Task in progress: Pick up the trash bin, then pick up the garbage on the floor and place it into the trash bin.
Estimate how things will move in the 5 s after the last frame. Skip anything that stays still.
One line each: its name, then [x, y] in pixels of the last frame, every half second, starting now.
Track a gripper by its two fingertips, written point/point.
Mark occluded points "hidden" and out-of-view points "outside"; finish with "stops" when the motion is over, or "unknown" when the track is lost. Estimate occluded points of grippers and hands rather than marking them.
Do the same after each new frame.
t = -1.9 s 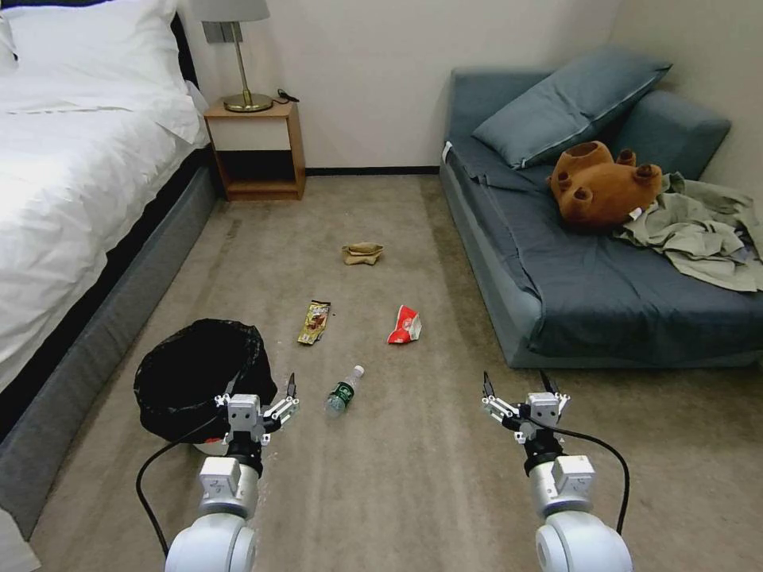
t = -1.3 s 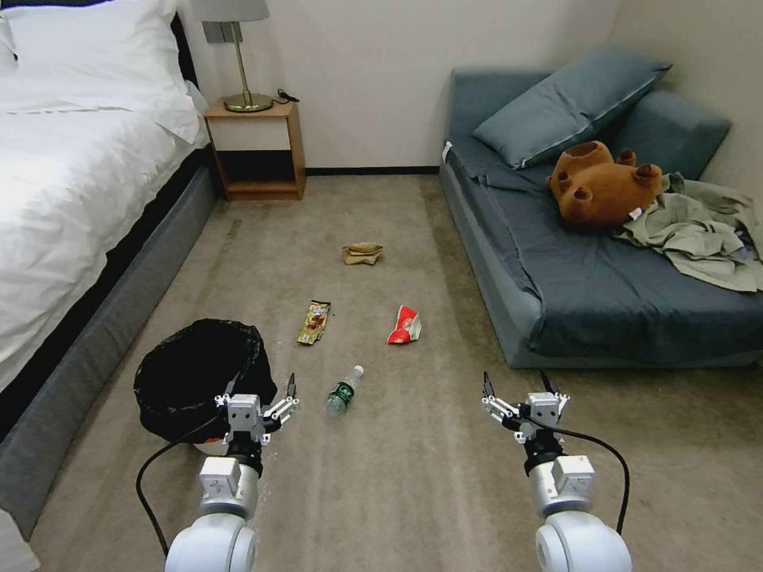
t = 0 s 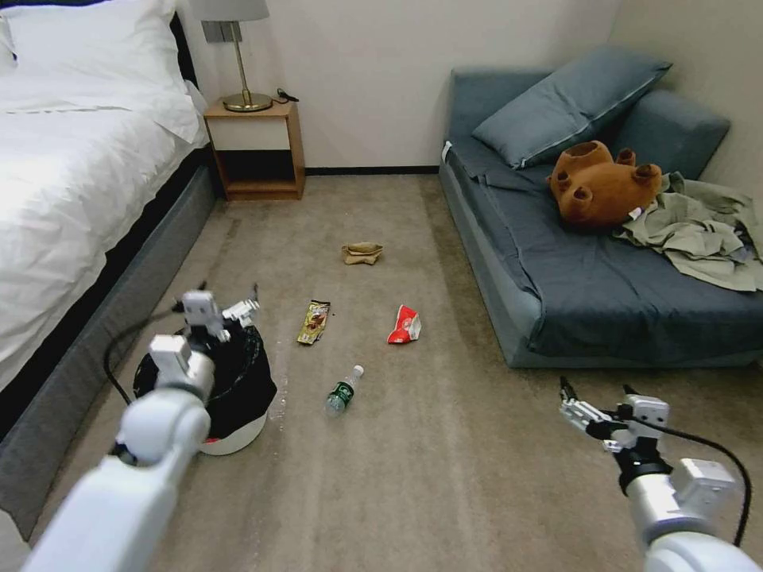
trash bin with black liner: [205, 385] [205, 385] [205, 385] [205, 385] [205, 385] [205, 385] [205, 385] [205, 385] [205, 385] [210, 383] [198, 365]
robot's left gripper: [205, 290]/[257, 291] [144, 223]/[202, 225] [137, 229]/[195, 232] [117, 261]/[174, 259] [98, 306]/[155, 300] [99, 340]/[153, 334] [103, 358]/[157, 354] [113, 365]/[164, 361] [132, 372]/[165, 369] [152, 373]/[160, 372] [143, 357]/[148, 356]
robot's right gripper: [624, 386]/[562, 378] [643, 389]/[579, 380] [615, 383]/[557, 374] [607, 388]/[550, 380] [599, 392]/[543, 384] [582, 400]/[528, 392] [575, 402]/[522, 395] [572, 400]/[519, 396] [563, 399]/[512, 395] [560, 398]/[509, 394] [558, 404]/[507, 400]

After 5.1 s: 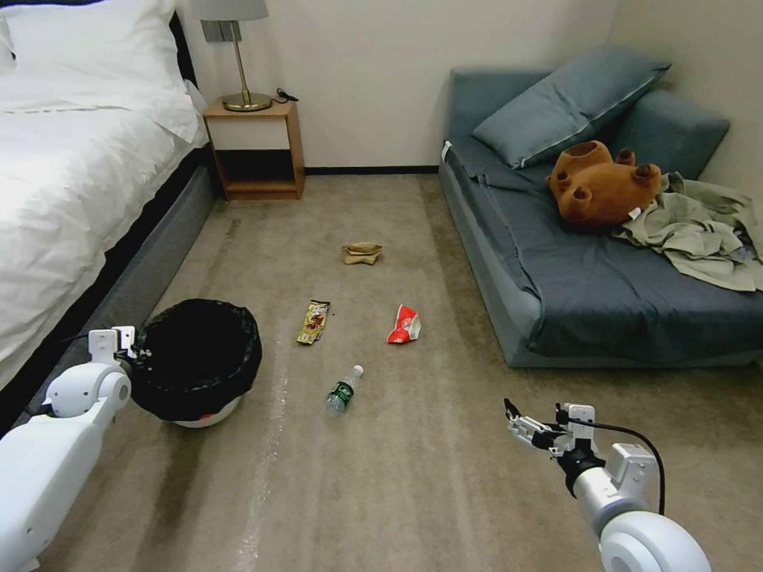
trash bin with black liner: [194, 361] [188, 328] [180, 299] [178, 290] [173, 290] [166, 294] [165, 297] [165, 300] stops
plastic bottle with green label: [343, 392] [343, 392] [343, 392] [343, 392] [343, 392] [343, 392] [343, 400] [342, 413] [341, 426] [339, 449] [337, 478]
red and white wrapper: [405, 325] [405, 325] [405, 325] [405, 325] [405, 325] [405, 325] [406, 331] [407, 340] [408, 349] [410, 364] [412, 383]
robot's left gripper: [138, 351]/[141, 351] [137, 312]/[139, 313] [115, 271]/[117, 271] [115, 265]/[117, 265] [115, 266]/[117, 266] [107, 268]/[110, 269] [105, 275]/[107, 276] stops
robot's right gripper: [556, 405]/[506, 401] [553, 411]/[502, 405] [549, 388]/[498, 388] [543, 386]/[493, 389] [537, 394]/[488, 398] [533, 399]/[484, 402] [532, 405]/[482, 408] [530, 409]/[482, 411] [529, 410]/[480, 412] stops

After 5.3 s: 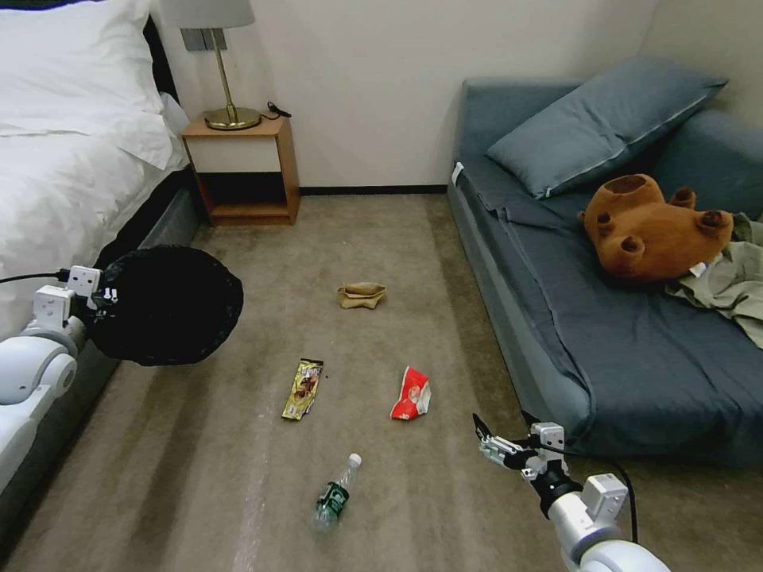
trash bin with black liner: [167, 305] [168, 307] [168, 310] [162, 310] [176, 333] [181, 344] [172, 341] [163, 337] [162, 334] stops
plastic bottle with green label: [335, 496] [333, 526] [331, 556] stops
red and white wrapper: [412, 394] [414, 416] [416, 437] stops
robot's left gripper: [110, 279]/[112, 280] [111, 280]/[113, 280] [113, 285]/[115, 286] [106, 287]/[108, 287] [121, 302]/[123, 302] [127, 316]/[129, 317] [113, 317]/[115, 317] [103, 320]/[105, 320] [106, 311]/[108, 311] stops
robot's right gripper: [522, 413]/[475, 416] [518, 412]/[471, 415] [511, 410]/[465, 415] [472, 404]/[431, 418] [430, 408]/[396, 434] [380, 398]/[376, 446] [316, 457]/[343, 497] [321, 481]/[360, 505] [320, 517]/[360, 538] [314, 529]/[355, 548] [329, 526]/[353, 538]

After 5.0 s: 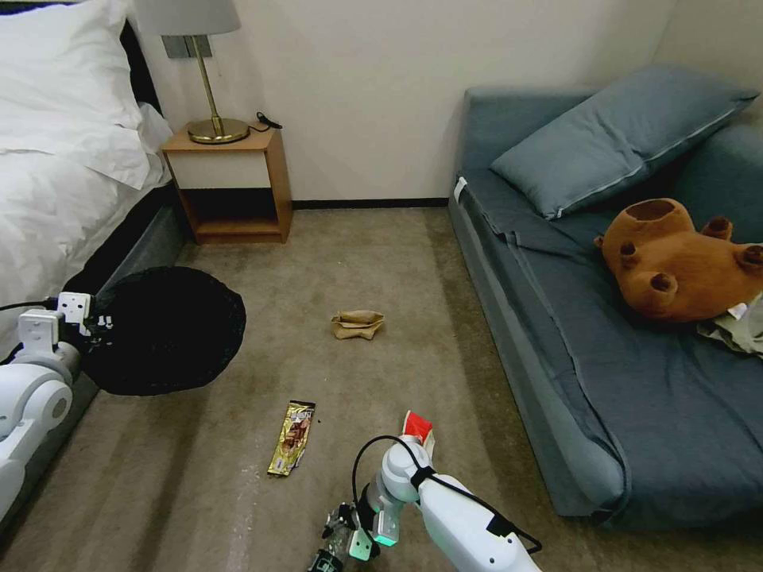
trash bin with black liner: [165, 330] [162, 329] [162, 328] [185, 330] [230, 333] [253, 334] [248, 339] [243, 343] [224, 341] [202, 341] [176, 346]
plastic bottle with green label: [328, 559] [319, 536] [317, 485] [331, 378] [302, 278] [235, 255] [231, 280] [227, 305] [215, 334] [198, 357] [171, 364]
robot's left gripper: [105, 310]/[107, 310] [100, 309]/[102, 309] [102, 305]/[104, 305] [119, 312]/[121, 313] [182, 309]/[184, 309] [203, 316]/[204, 316] [196, 322]/[197, 322] [188, 326]/[190, 326] [182, 327]/[184, 328] [141, 322]/[143, 322] [118, 328]/[119, 328]
robot's right gripper: [329, 526]/[353, 538] [333, 525]/[344, 531] [320, 472]/[327, 477] [349, 353]/[351, 361] [347, 287]/[344, 297] [230, 272]/[226, 284] [213, 306]/[209, 315] [240, 318]/[233, 334] [241, 311]/[225, 353] [322, 292]/[300, 332] [426, 367]/[392, 383]

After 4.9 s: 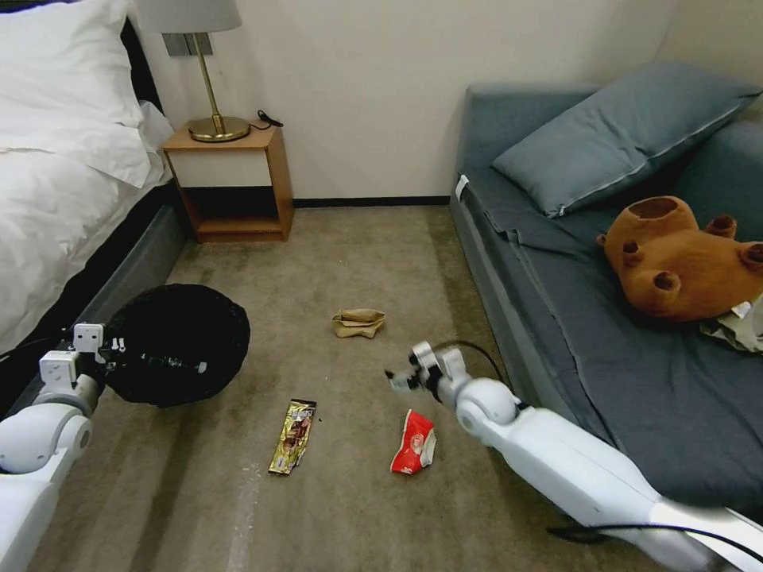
trash bin with black liner: [175, 344] [177, 353] [178, 361] [178, 366] [178, 366] [183, 364] [194, 358] [215, 343] [217, 342] [218, 342] [195, 341]
plastic bottle with green label: [170, 362] [172, 371] [173, 379] [173, 382] [173, 382] [179, 380] [189, 372] [211, 355] [214, 356] [216, 356] hidden
red and white wrapper: [415, 443] [415, 443] [414, 443] [411, 443] [403, 445] [408, 408] [394, 320] [310, 277] [243, 300] [211, 324] [191, 339]
robot's left gripper: [118, 328]/[119, 328] [118, 335]/[120, 335] [127, 345]/[129, 345] [122, 349]/[124, 349] [124, 348]/[126, 348] [128, 348]/[130, 348] [138, 341]/[140, 341] [160, 324]/[162, 324] [165, 328]/[167, 328] [164, 329]/[166, 329] [156, 329]/[158, 329]
robot's right gripper: [417, 351]/[384, 368] [429, 434]/[394, 447] [430, 438]/[395, 451] [427, 439]/[396, 451] [414, 441]/[402, 446] [418, 412]/[417, 412] [407, 311]/[406, 311] [296, 279]/[296, 279] [231, 302]/[231, 302] [224, 315]/[216, 320] [238, 304]/[205, 325]

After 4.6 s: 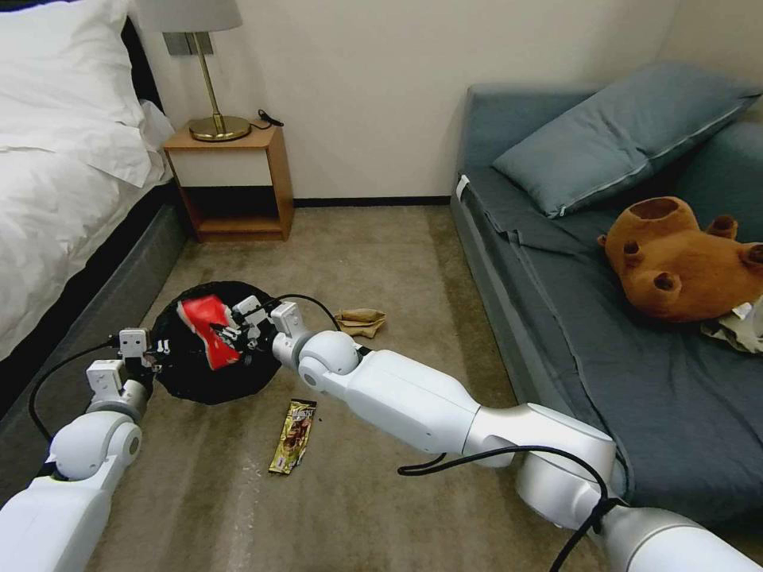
trash bin with black liner: [218, 342] [190, 341] [161, 339] [139, 337] [144, 327] [148, 318] [152, 317] [156, 318] [157, 320] [144, 325] [135, 330]
plastic bottle with green label: [216, 356] hidden hidden hidden hidden hidden hidden hidden [157, 341] [147, 345] [140, 350]
red and white wrapper: [210, 329] [187, 342] [164, 354] [147, 363] [153, 355] [159, 346] [164, 346] [169, 348] [171, 350] [161, 354] [155, 358]
robot's left gripper: [164, 329]/[166, 329] [151, 330]/[153, 330] [95, 330]/[98, 330] [74, 323]/[76, 323] [83, 320]/[85, 320] [85, 304]/[87, 304] [93, 308]/[96, 308] [103, 316]/[106, 315] [90, 312]/[92, 312] [67, 318]/[69, 317] [69, 327]/[71, 327]
robot's right gripper: [227, 316]/[214, 324] [244, 300]/[210, 321] [319, 322]/[283, 341] [328, 372]/[295, 393] [314, 402]/[283, 429] [275, 444]/[243, 480] [277, 452]/[247, 491] [297, 450]/[275, 491] [289, 447]/[267, 489] [294, 385]/[267, 420] [295, 350]/[262, 377]

